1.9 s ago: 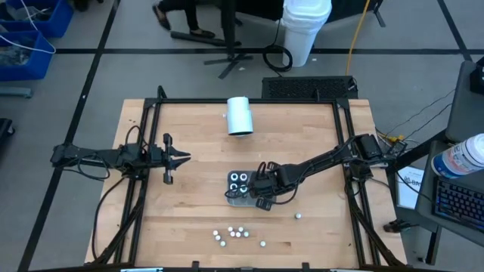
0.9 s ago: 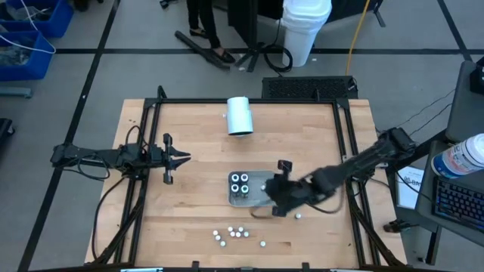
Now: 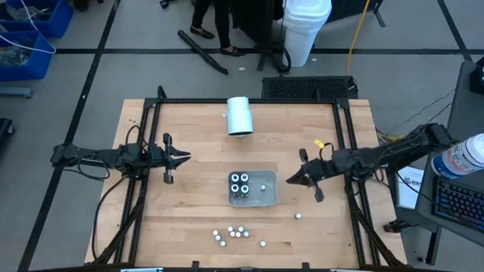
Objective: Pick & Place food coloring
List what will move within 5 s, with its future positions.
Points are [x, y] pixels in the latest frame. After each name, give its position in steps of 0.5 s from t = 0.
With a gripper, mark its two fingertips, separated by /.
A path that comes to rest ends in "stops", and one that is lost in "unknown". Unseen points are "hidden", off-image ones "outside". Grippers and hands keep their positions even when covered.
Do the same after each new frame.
robot's left gripper: [192, 154]/[192, 157] [191, 152]/[192, 155] [192, 160]/[192, 164] [198, 182]/[197, 185] [214, 216]/[213, 219] [221, 226]/[216, 233] [220, 229]/[212, 239] [219, 231]/[214, 237] [219, 229]/[215, 235] stops
robot's right gripper: [286, 180]/[286, 180] [296, 175]/[296, 175] [294, 166]/[294, 166] stops

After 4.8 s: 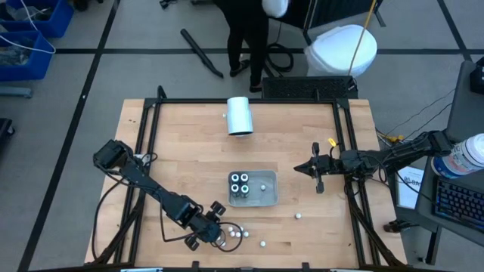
robot's left gripper: [219, 227]/[214, 233] [218, 229]/[216, 231] [215, 219]/[213, 222] [226, 190]/[225, 193] [244, 186]/[243, 190] [264, 189]/[263, 192] stops

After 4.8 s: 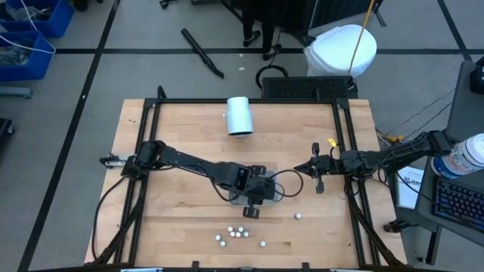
robot's left gripper: [265, 192]/[264, 196] [263, 192]/[263, 196] [262, 194]/[262, 198] [263, 197]/[263, 201] [266, 193]/[264, 202] [251, 177]/[250, 185] [223, 171]/[223, 171] [203, 175]/[202, 176] stops

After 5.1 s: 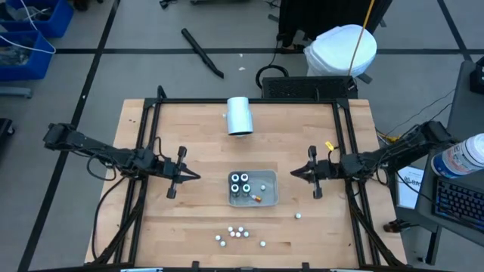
red food coloring bottle: [298, 216] [298, 216] hidden hidden hidden hidden hidden hidden [278, 224] [286, 207] [299, 179]
robot's right gripper: [290, 173]/[290, 173] [279, 186]/[279, 186] [289, 212]/[289, 212] [293, 225]/[293, 217] [294, 224]/[294, 214] [297, 221]/[297, 213] [298, 221]/[298, 213] [299, 220]/[298, 217] [291, 225]/[290, 222] [281, 213]/[280, 210] [301, 181]/[300, 177]

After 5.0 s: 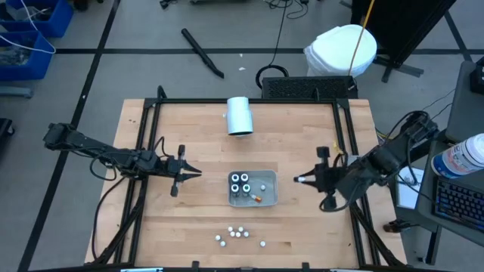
red food coloring bottle: [299, 179] [305, 175] [281, 178] [261, 181] [248, 184] [249, 186] stops
robot's right gripper: [301, 181]/[300, 177] [306, 176]/[306, 173] [283, 178]/[282, 176] [266, 180]/[266, 177] [259, 185]/[259, 182] [256, 183]/[257, 180] [257, 183]/[257, 180] [257, 185]/[257, 181] [255, 186]/[255, 183] [254, 187]/[255, 179] [263, 188]/[262, 182]

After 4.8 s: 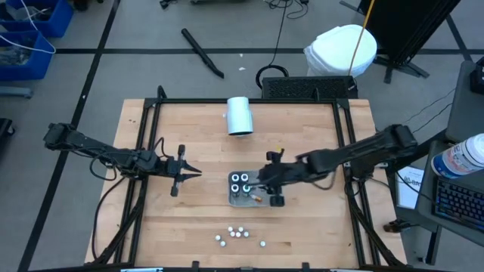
robot's left gripper: [203, 172]/[202, 175] [203, 172]/[202, 175] [203, 172]/[203, 175] [203, 172]/[202, 175] [203, 173]/[202, 176] [203, 172]/[203, 174] [204, 176]/[204, 178] [214, 205]/[213, 207] [218, 225]/[218, 227] [219, 234]/[214, 247] [221, 232]/[217, 245]
robot's right gripper: [258, 186]/[257, 178] [272, 183]/[272, 182] [281, 175]/[281, 175] [287, 173]/[287, 173] [286, 168]/[286, 168] [286, 174]/[286, 174] [291, 178]/[291, 178] [290, 179]/[290, 179] stops

